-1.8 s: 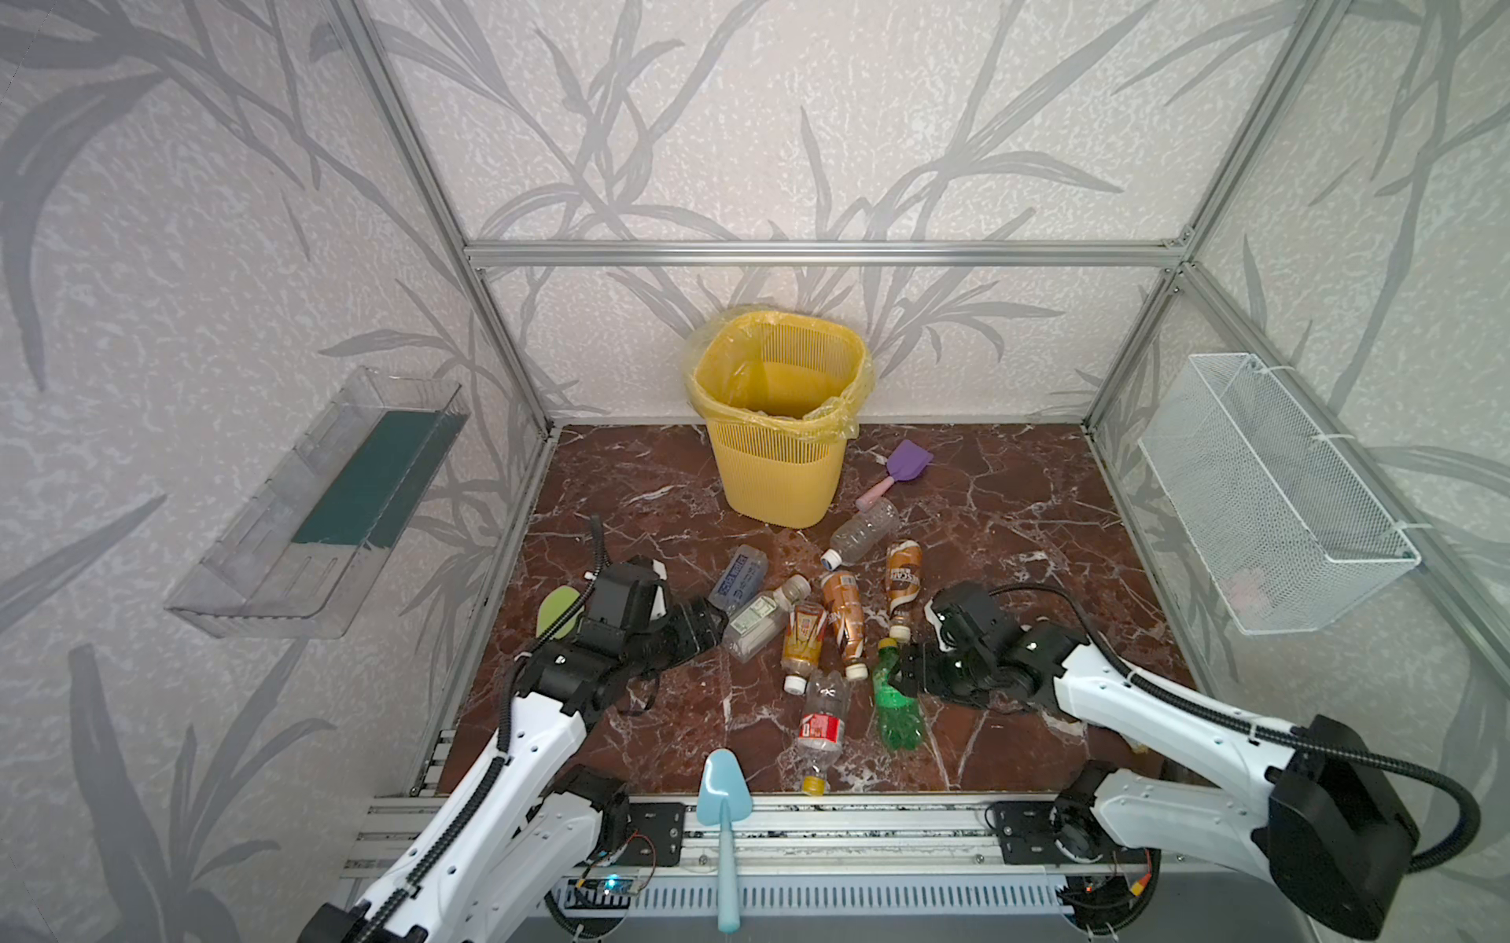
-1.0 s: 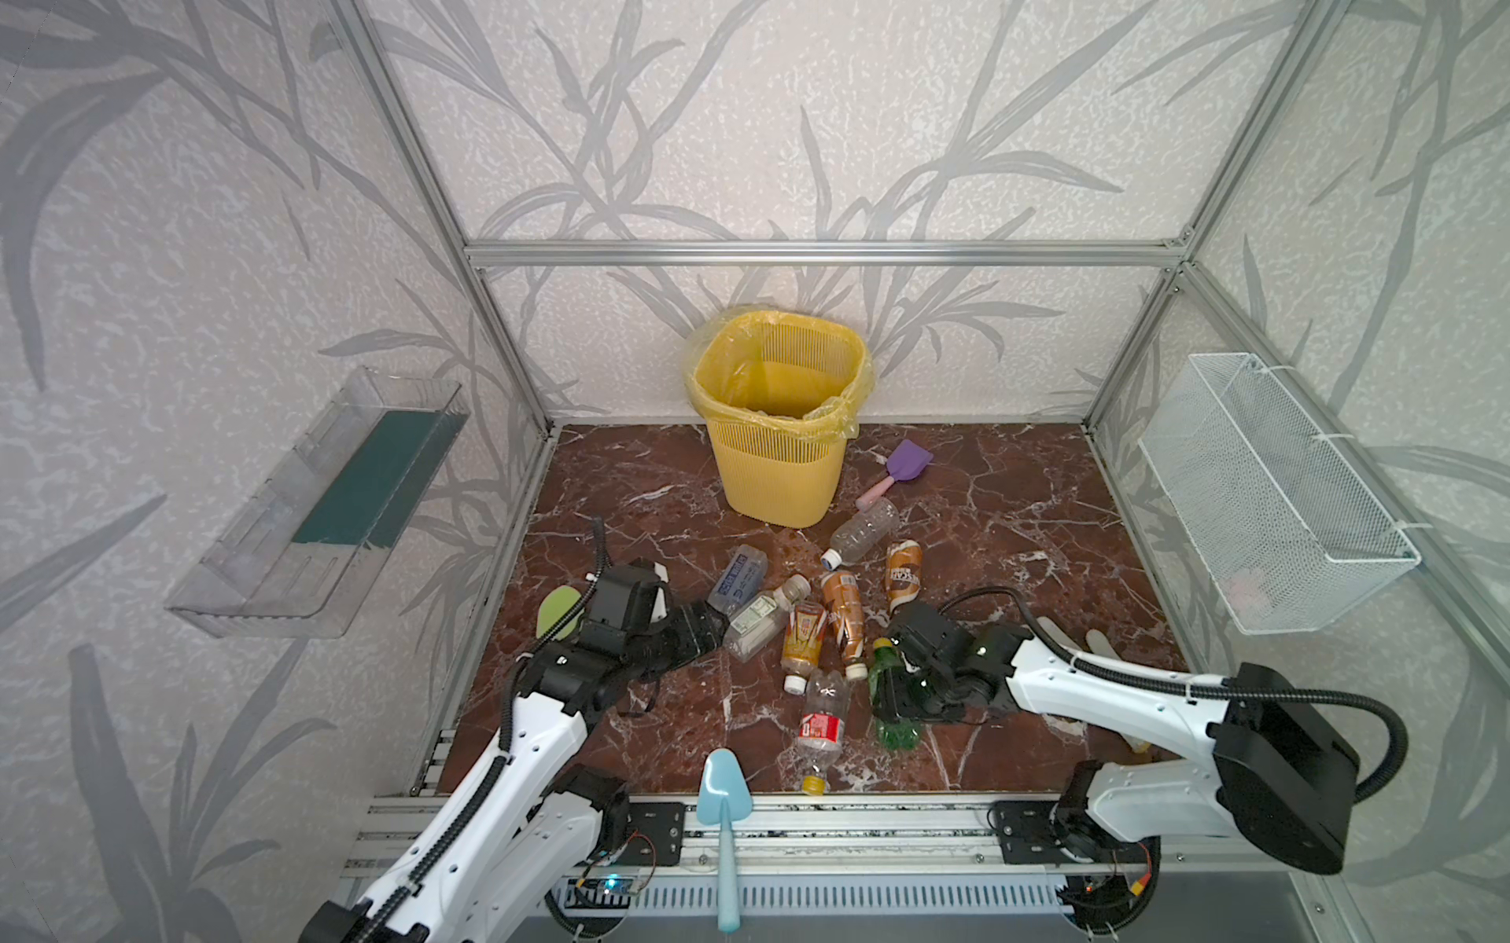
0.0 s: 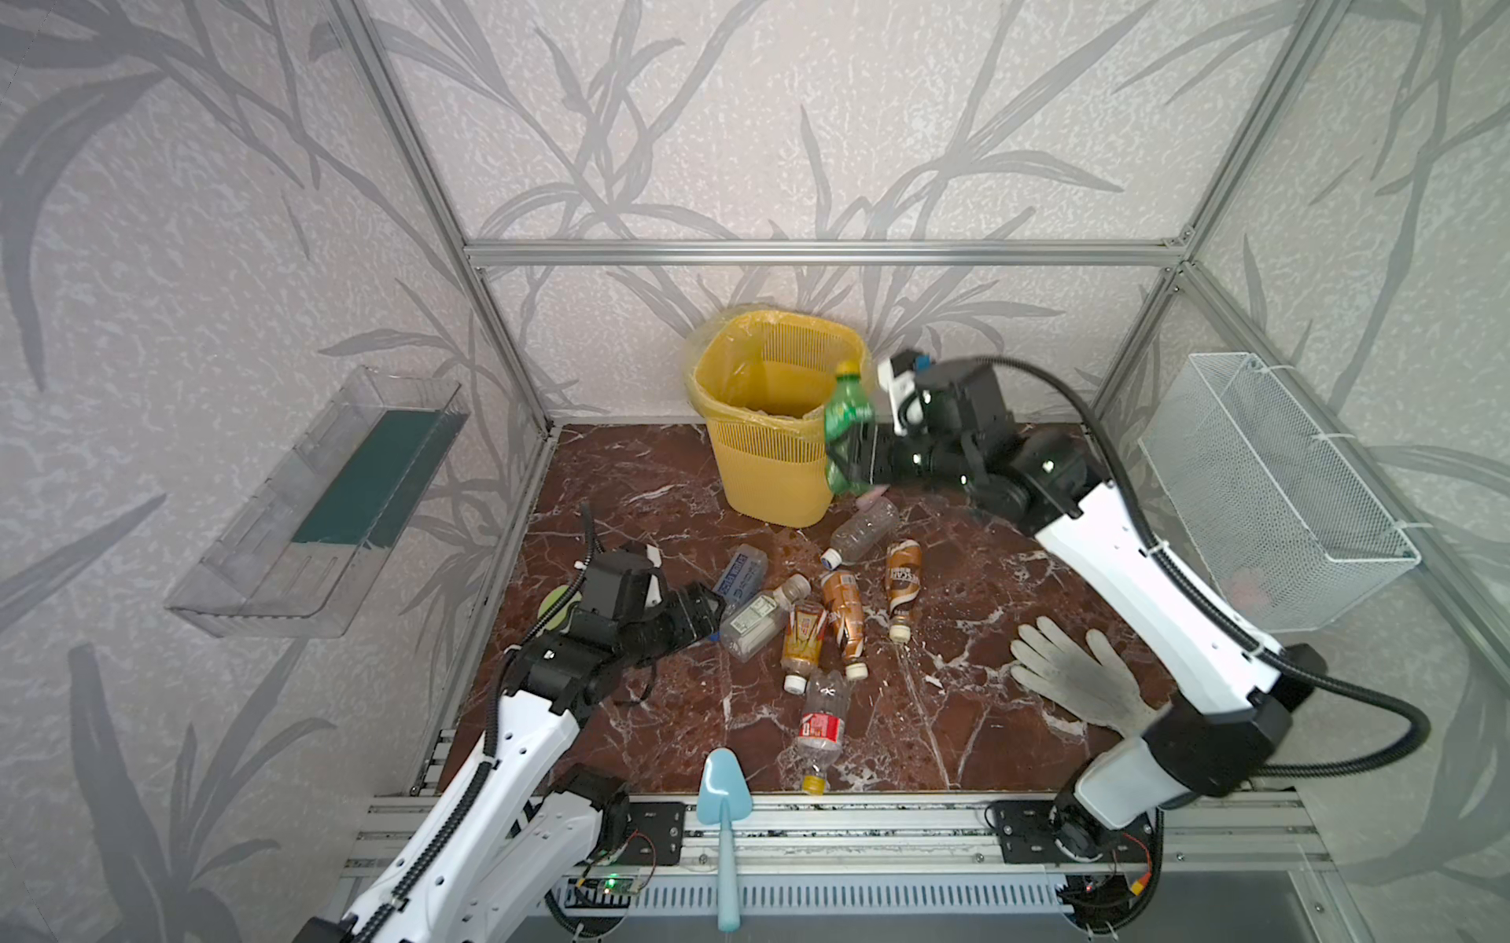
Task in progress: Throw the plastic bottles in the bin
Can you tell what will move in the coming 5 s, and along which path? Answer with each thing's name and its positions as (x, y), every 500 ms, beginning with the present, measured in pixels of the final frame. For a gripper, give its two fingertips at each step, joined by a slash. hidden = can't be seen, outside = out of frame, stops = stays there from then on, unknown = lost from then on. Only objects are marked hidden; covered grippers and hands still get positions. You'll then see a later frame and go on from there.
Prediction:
green plastic bottle: (849, 431) (785, 412) (746, 401) stops
red-label bottle with yellow cap: (821, 726) (821, 726) (821, 726) (821, 726) (821, 726) (821, 726) (821, 726) (821, 726) (816, 726) (783, 706) (745, 682)
robot's left gripper: (683, 624)/(724, 602) (667, 620)/(710, 598) (674, 640)/(716, 617) (690, 645)/(730, 624) (749, 687)/(792, 677) (784, 717)/(834, 716) (797, 722)/(848, 724) (803, 724)/(847, 727) (803, 727)/(839, 730) (780, 716)/(816, 718) (711, 704)/(746, 697)
robot's right gripper: (825, 445)/(863, 448) (864, 517)/(918, 519) (909, 628)/(955, 639) (901, 638)/(942, 653) (904, 640)/(943, 656) (908, 636)/(946, 652) (911, 637)/(948, 653) (912, 637)/(948, 653) (913, 641)/(949, 656) (907, 640)/(942, 655) (889, 655)/(924, 669)

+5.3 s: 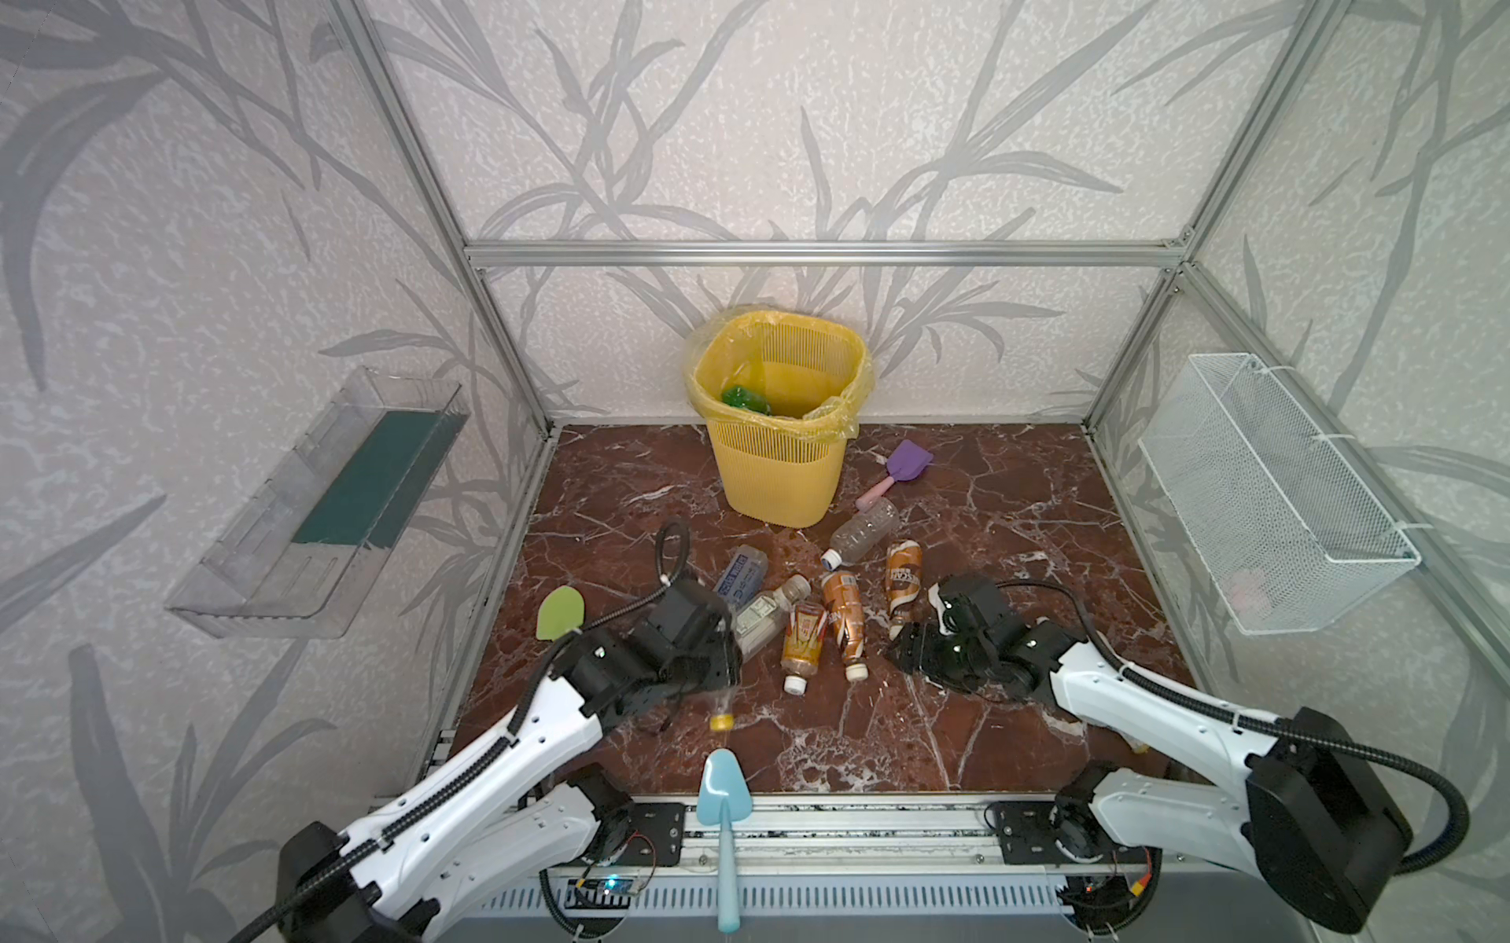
red-label bottle with yellow cap: (722, 667) (768, 460) (784, 405) stops
brown coffee bottle: (904, 585) (904, 585) (904, 585) (904, 585) (904, 586) (904, 587) (915, 604) (932, 663) (942, 706) (876, 518) (819, 395)
robot's left gripper: (703, 658)/(740, 652) (677, 297)/(745, 273) (649, 563)/(707, 547) (665, 619)/(716, 600) (667, 624)/(717, 604) (668, 625)/(716, 604) (668, 625)/(716, 604) (675, 626)/(722, 604) (684, 624)/(731, 602) (678, 620)/(726, 598) (663, 599)/(712, 577)
robot's right gripper: (886, 654)/(921, 668) (902, 624)/(940, 639) (906, 643)/(945, 658) (908, 609)/(948, 623) (893, 578)/(932, 589) (887, 567)/(924, 576) (894, 573)/(921, 578) (919, 638)/(946, 642) (925, 686)/(952, 687) (870, 519)/(900, 521) (845, 381)/(899, 395)

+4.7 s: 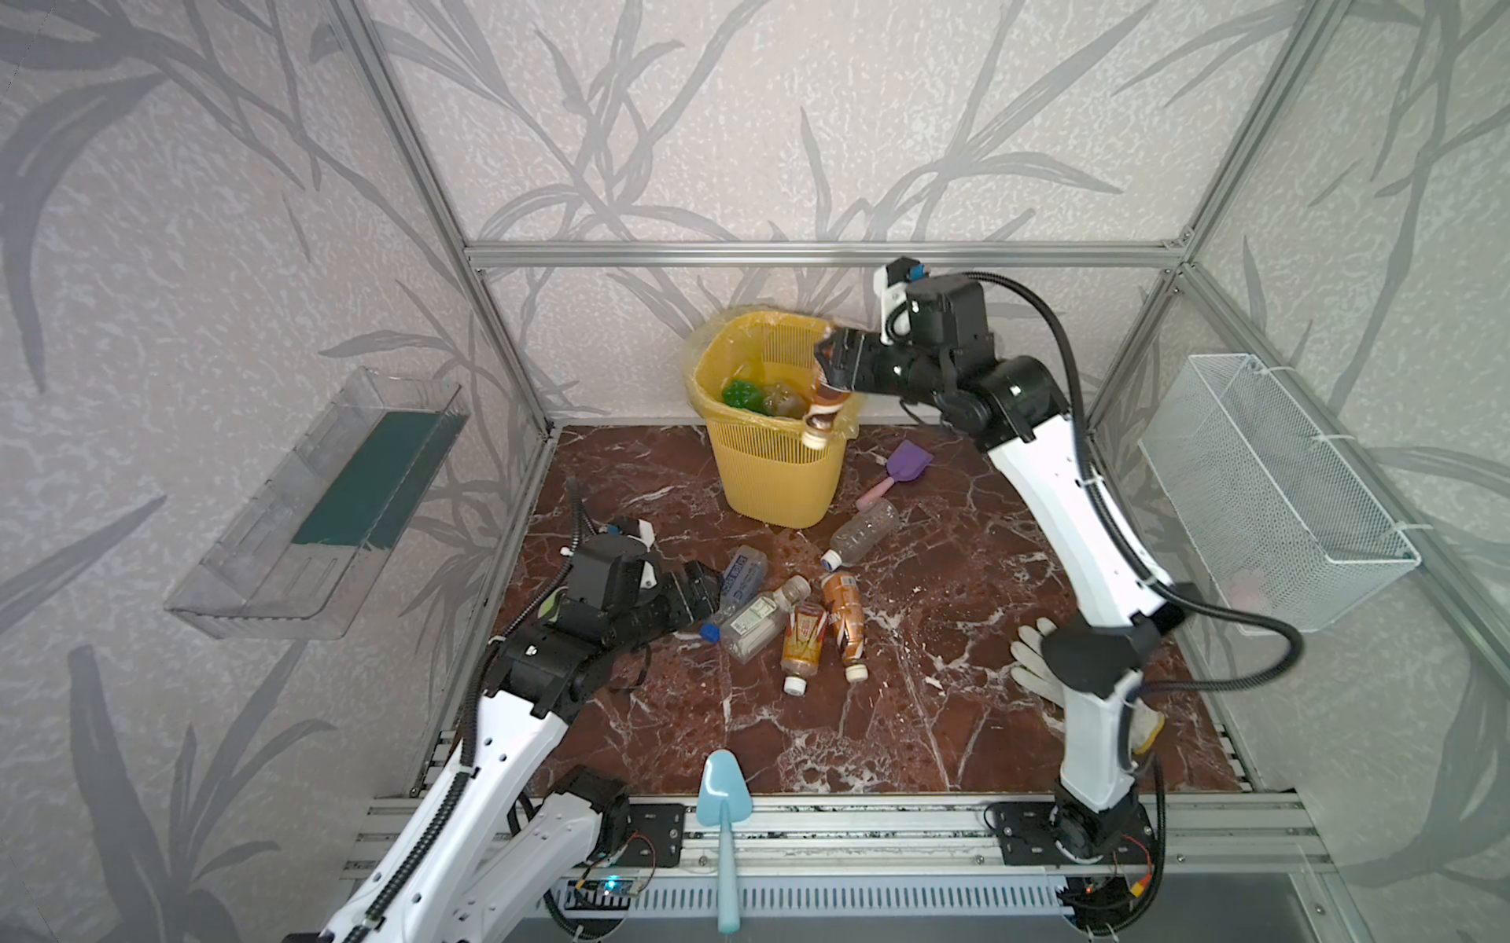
clear bottle with blue cap: (734, 587) (734, 587) (734, 587) (734, 587) (734, 587) (734, 587) (734, 587) (733, 587) (729, 589) (703, 625) (693, 677)
robot's left gripper: (673, 599)/(721, 577) (665, 607)/(715, 585) (671, 629)/(719, 607) (684, 635)/(729, 614) (698, 638)/(736, 620) (692, 628)/(736, 613) (700, 596)/(751, 582) (710, 588)/(756, 577) (707, 589)/(743, 580) (681, 620)/(711, 610) (666, 686)/(700, 673)
robot's right gripper: (819, 345)/(861, 353) (882, 397)/(938, 410) (904, 563)/(957, 573) (905, 615)/(945, 627) (895, 628)/(931, 641) (893, 631)/(927, 643) stops

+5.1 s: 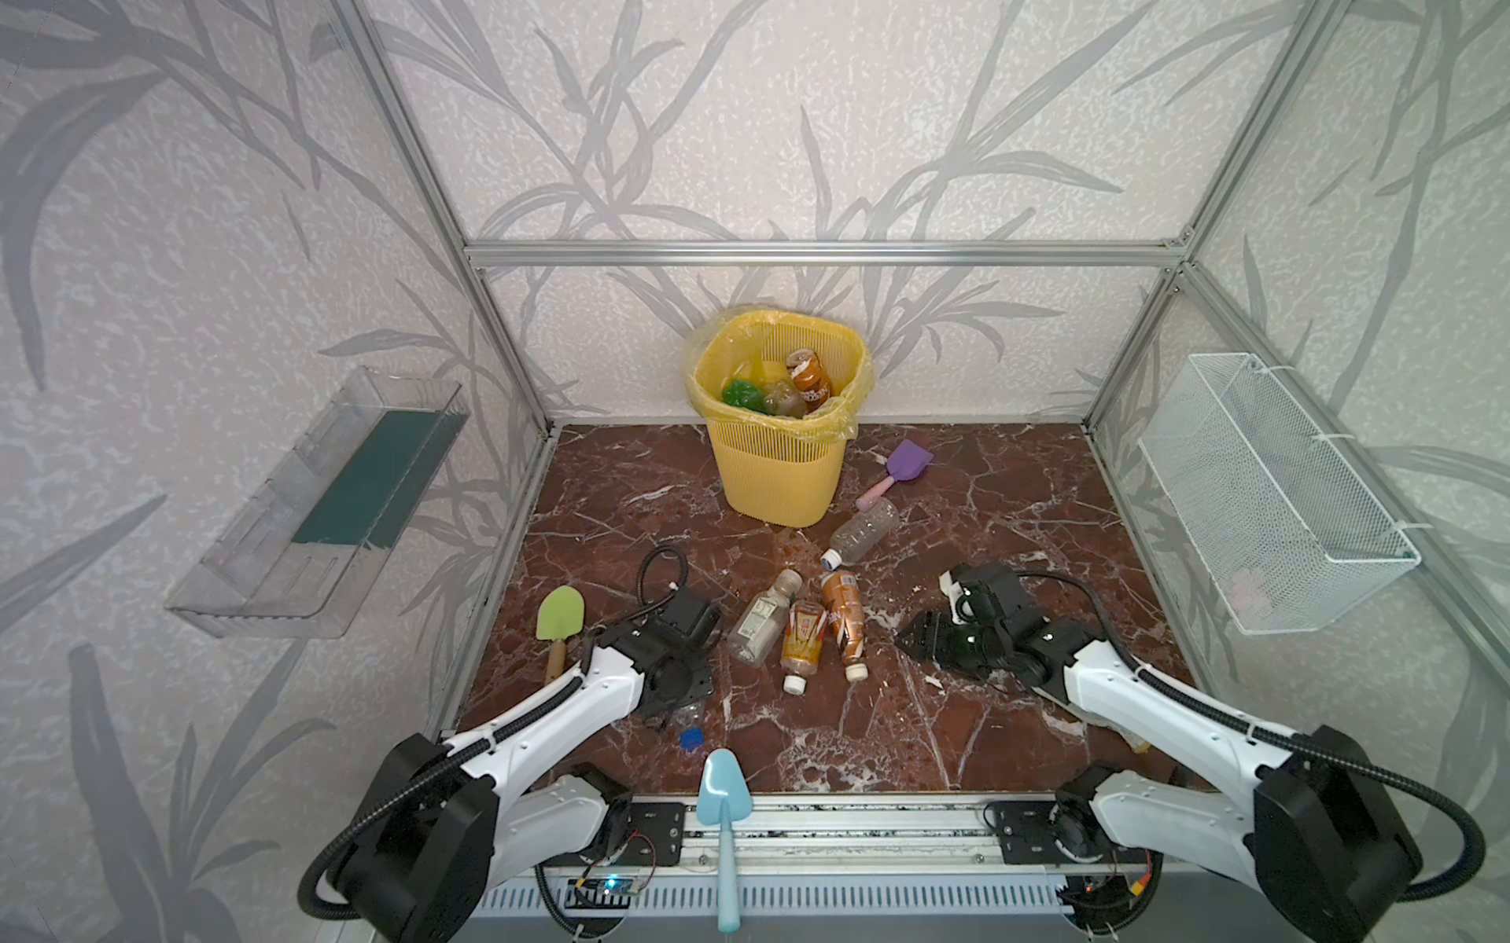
clear bottle with blue cap: (691, 688) (694, 698) (696, 693) (694, 693) (692, 689) (703, 617) (768, 356) (773, 378) (776, 391) stops
robot's left gripper: (668, 697)/(704, 684) (660, 714)/(708, 697) (666, 701)/(706, 688) (670, 699)/(703, 688) (669, 696)/(700, 686) (676, 643)/(708, 632) (693, 305)/(749, 276) (640, 528)/(698, 509) (648, 609)/(702, 589) stops
robot's right gripper: (897, 642)/(929, 654) (896, 641)/(928, 653) (896, 642)/(927, 654) (894, 642)/(925, 654) (894, 642)/(924, 654) (894, 643)/(924, 654) (893, 618)/(925, 631) (898, 627)/(930, 641) (896, 627)/(928, 640) (895, 591)/(928, 607) (866, 527)/(905, 557)

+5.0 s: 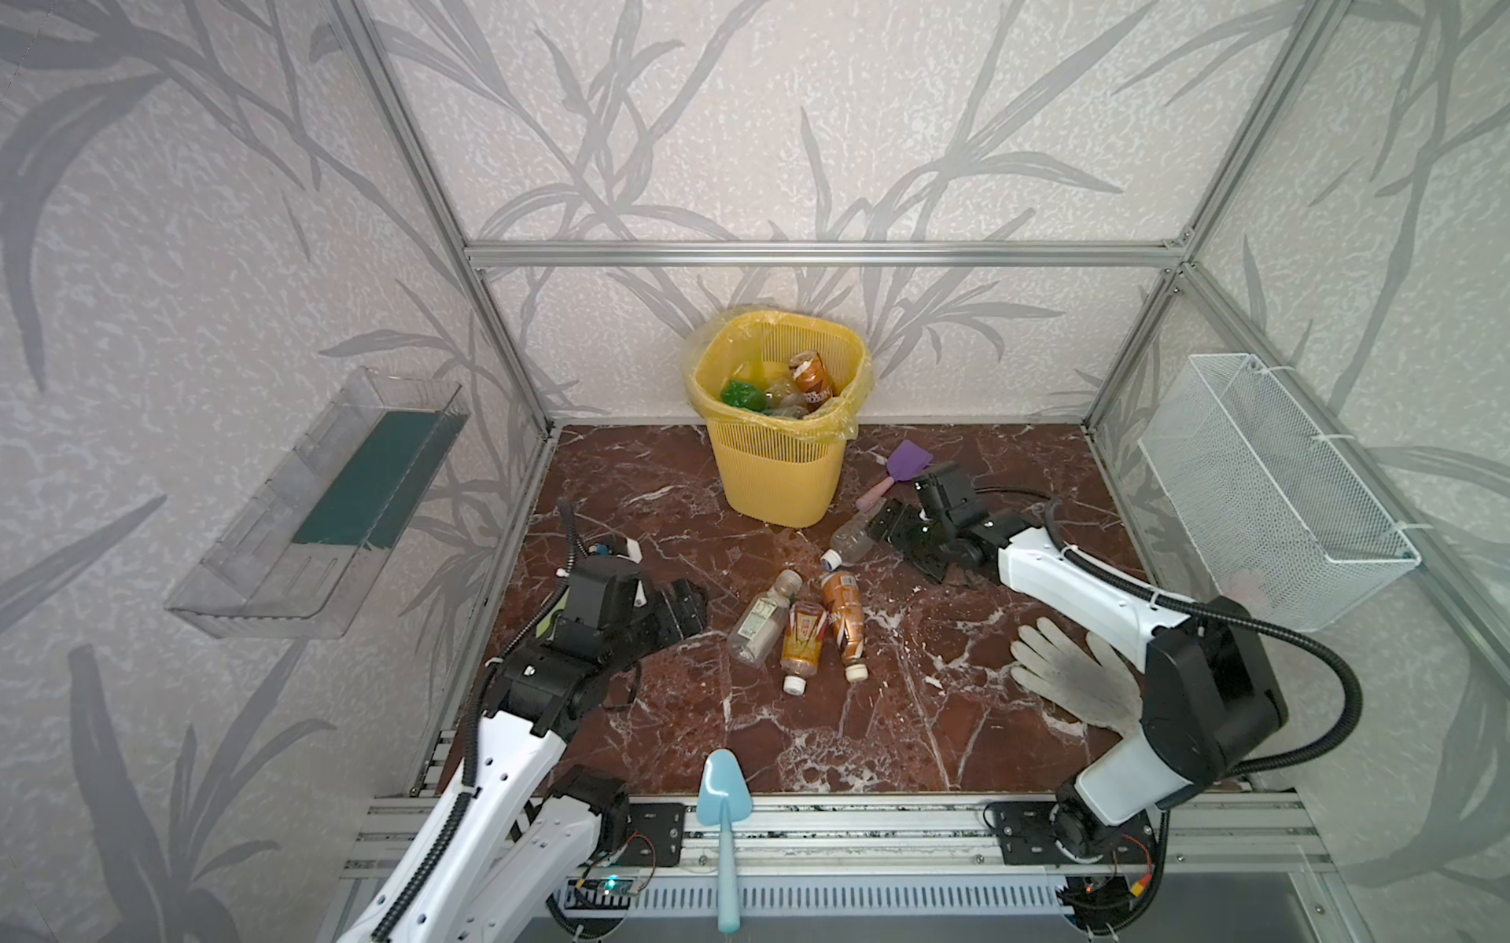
clear bottle with white cap: (861, 533) (861, 533) (864, 533) (884, 539) (937, 568) (937, 674) (941, 693) (945, 693) (948, 695) (911, 559) (772, 395)
robot's right gripper: (866, 527)/(905, 557) (860, 524)/(890, 555) (853, 516)/(880, 545) (873, 517)/(890, 540) (928, 551)/(952, 571) (919, 659)/(955, 664) (918, 686)/(962, 689) (924, 686)/(965, 691) (930, 688)/(965, 692) (896, 574)/(931, 584) (817, 368)/(865, 388)

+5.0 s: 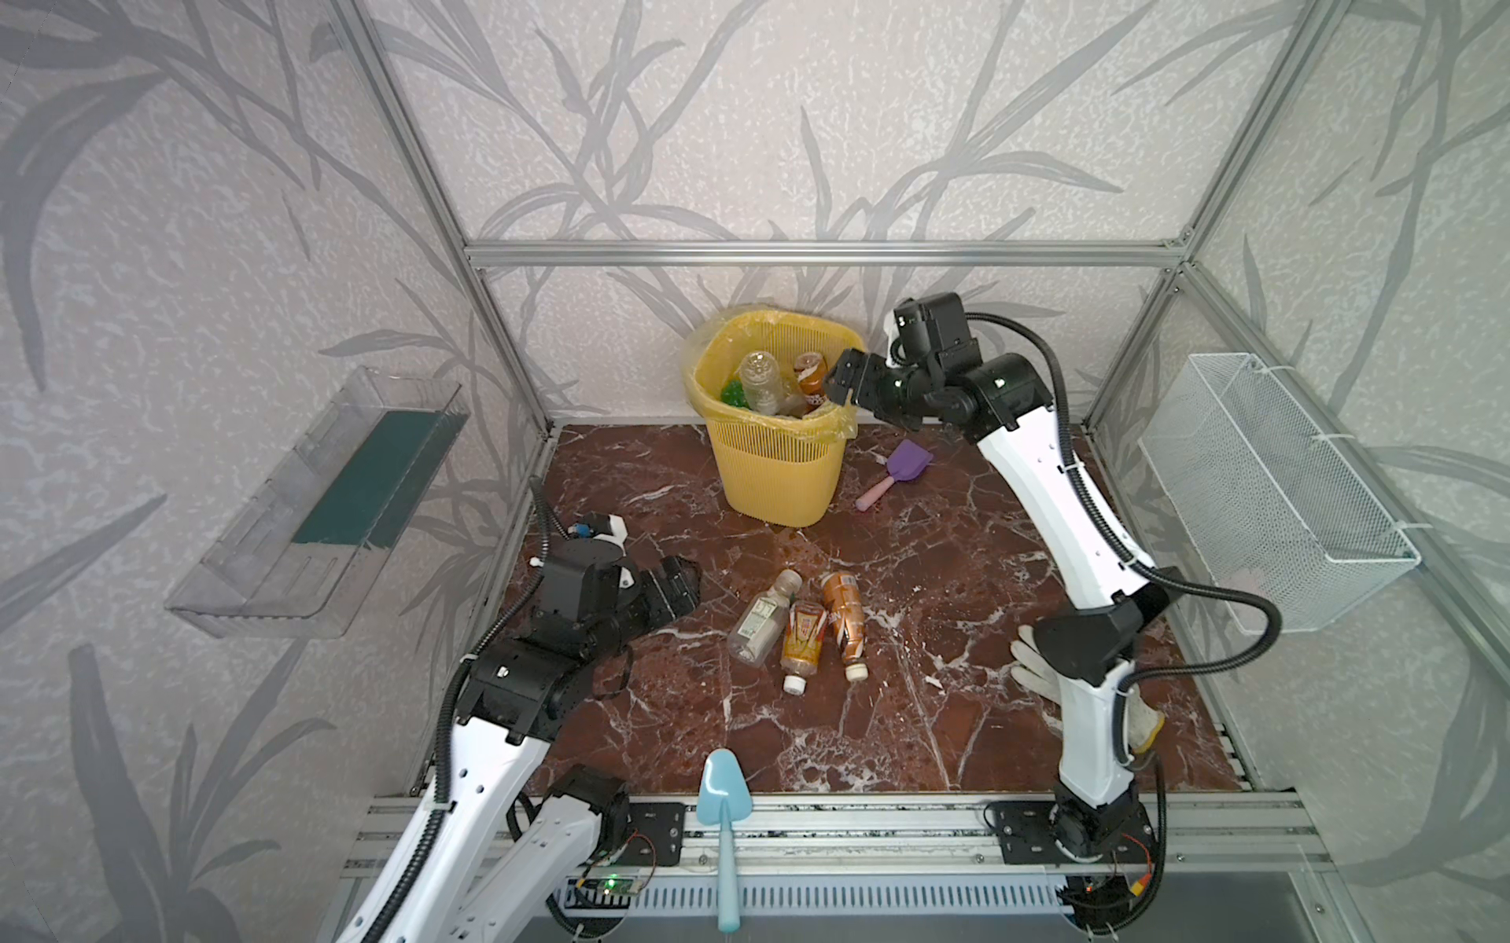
clear bottle with pale label: (764, 618) (764, 618) (764, 618) (764, 618) (764, 618) (764, 618) (764, 618) (756, 621) (725, 633) (703, 648) (694, 653)
robot's left gripper: (647, 592)/(698, 568) (651, 624)/(701, 600) (665, 625)/(713, 602) (696, 629)/(742, 612) (716, 626)/(766, 617) (726, 622)/(775, 616) (737, 621)/(783, 616) (734, 624)/(772, 620) (703, 649)/(738, 644) (668, 686)/(717, 674) (662, 661)/(716, 648)
robot's right gripper: (821, 385)/(870, 404) (910, 554)/(954, 570) (900, 615)/(938, 633) (889, 630)/(924, 649) stops

